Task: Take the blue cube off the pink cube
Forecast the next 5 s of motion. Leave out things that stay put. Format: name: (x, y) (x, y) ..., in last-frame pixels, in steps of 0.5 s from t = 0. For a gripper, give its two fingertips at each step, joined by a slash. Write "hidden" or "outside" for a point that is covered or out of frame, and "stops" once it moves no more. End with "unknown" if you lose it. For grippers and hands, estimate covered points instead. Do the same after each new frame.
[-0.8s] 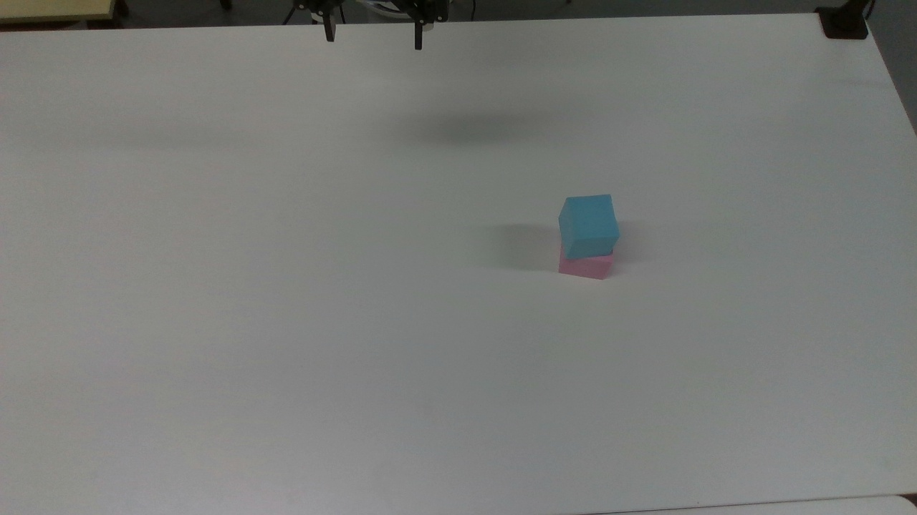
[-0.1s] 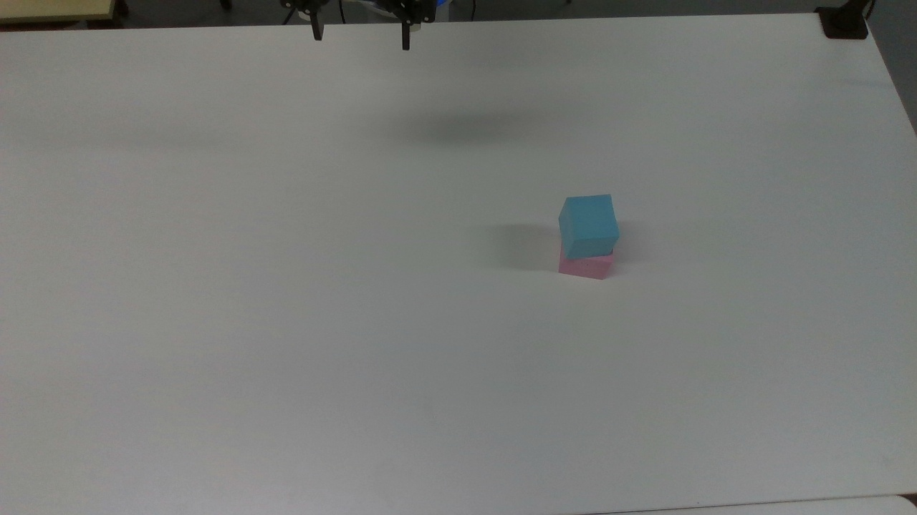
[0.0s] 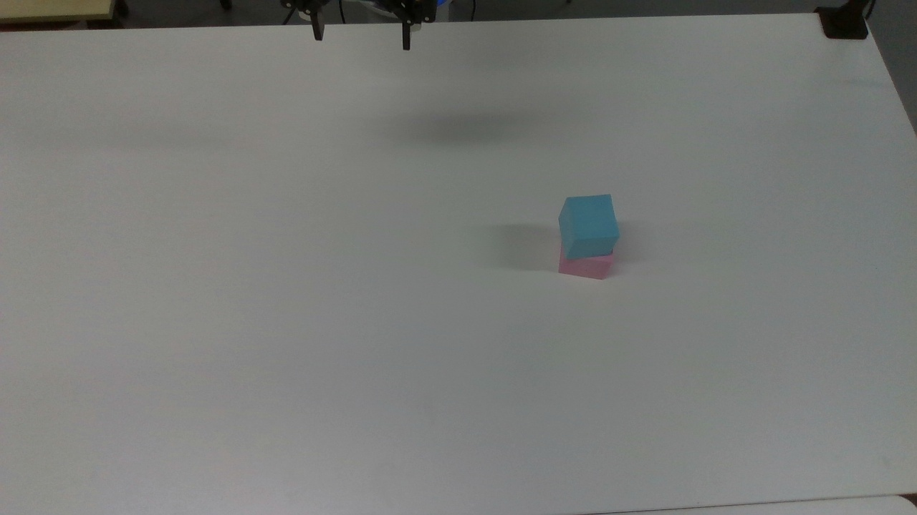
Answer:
blue cube: (589, 227) (589, 227) (589, 228) (589, 228) (574, 228) (438, 228) (227, 226) (121, 229) (102, 236) stops
gripper: (326, 42)/(405, 49) (415, 80)/(492, 79) (536, 159)/(606, 158) (560, 212)/(626, 216) (566, 232)/(606, 235) (437, 233)/(480, 237) (182, 226)/(226, 231) (77, 251)/(118, 257) (60, 249)/(129, 257) (175, 221)/(252, 229) (335, 83)/(417, 88)

